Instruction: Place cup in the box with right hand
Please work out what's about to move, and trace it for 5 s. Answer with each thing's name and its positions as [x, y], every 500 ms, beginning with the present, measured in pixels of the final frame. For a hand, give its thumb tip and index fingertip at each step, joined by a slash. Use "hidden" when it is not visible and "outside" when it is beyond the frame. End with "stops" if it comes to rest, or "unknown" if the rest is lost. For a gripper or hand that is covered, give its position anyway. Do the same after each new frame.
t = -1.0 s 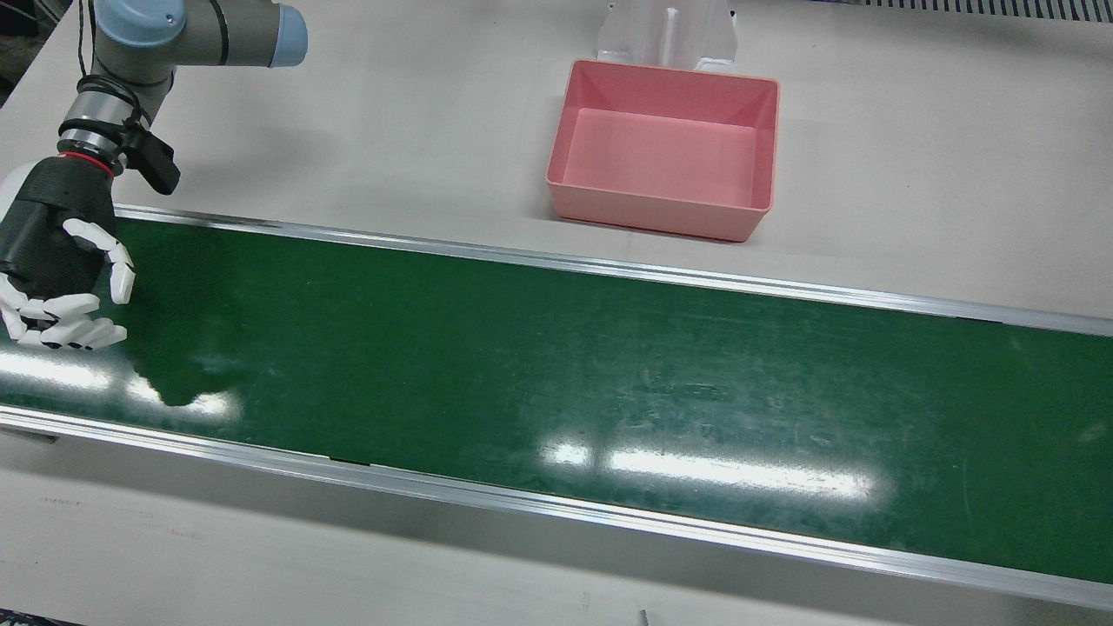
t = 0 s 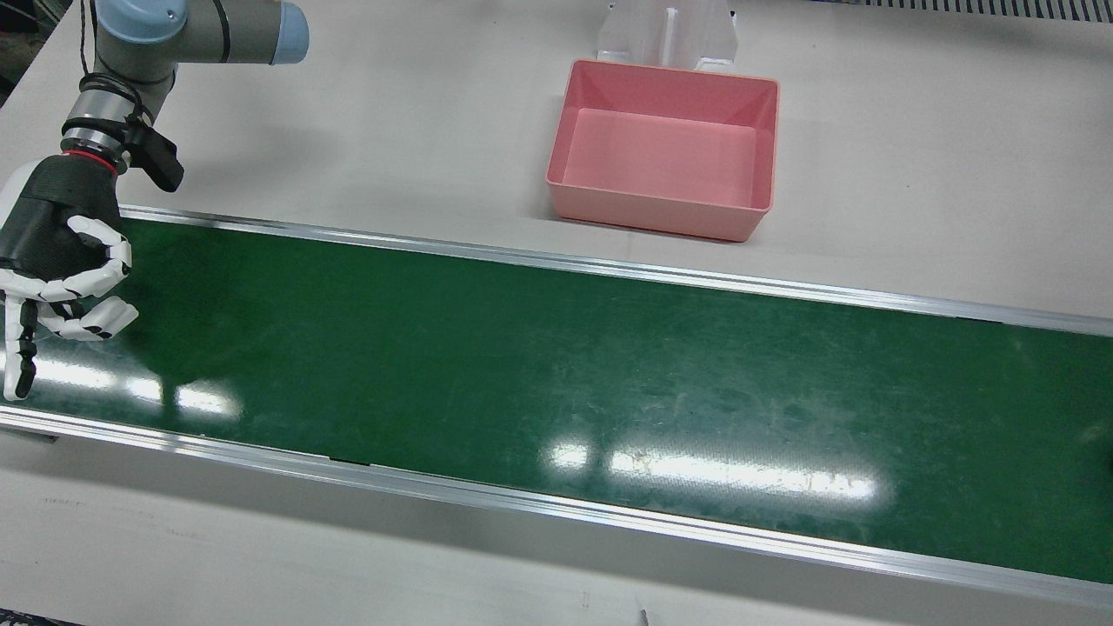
blue plastic cup: hidden [1037, 429] [936, 415] [805, 396] [676, 379] [551, 362] [431, 346] [316, 330] [221, 312] [140, 292] [59, 272]
five-fingered robot hand: [123, 270]/[104, 277] [122, 289]/[78, 330] [146, 283]/[69, 352] [178, 269]/[66, 365] [191, 264]/[66, 374] [188, 265]/[70, 381] [190, 256]/[72, 384] [196, 239]/[74, 383] [177, 238]/[67, 364] [140, 251]/[54, 332] [104, 263]/[42, 300]

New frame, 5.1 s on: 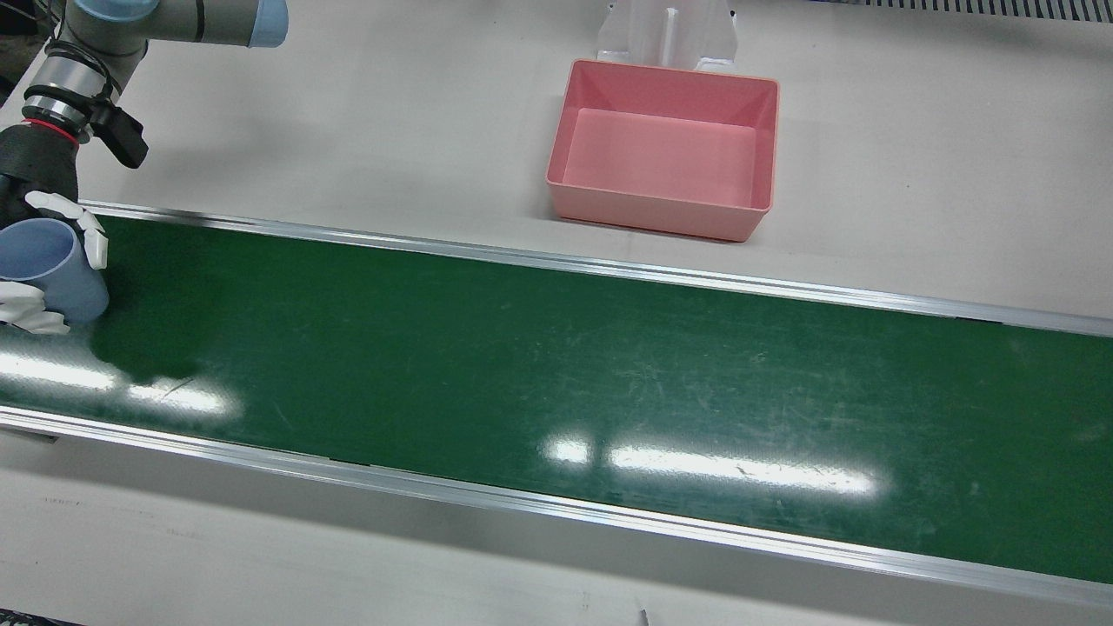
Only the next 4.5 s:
blue plastic cup: [49, 270] [123, 223] [199, 176] [398, 131] [596, 86] [649, 65] [664, 85] [679, 131] [692, 172] [692, 172]
five-fingered robot hand: [99, 264]/[40, 296] [175, 212]/[132, 233] [253, 161]/[227, 171] [443, 113]/[424, 127] [633, 65]/[621, 82] [680, 46]/[696, 70] [678, 45]/[704, 80] [665, 54]/[685, 101] [633, 71]/[643, 129] [404, 164]/[363, 233]

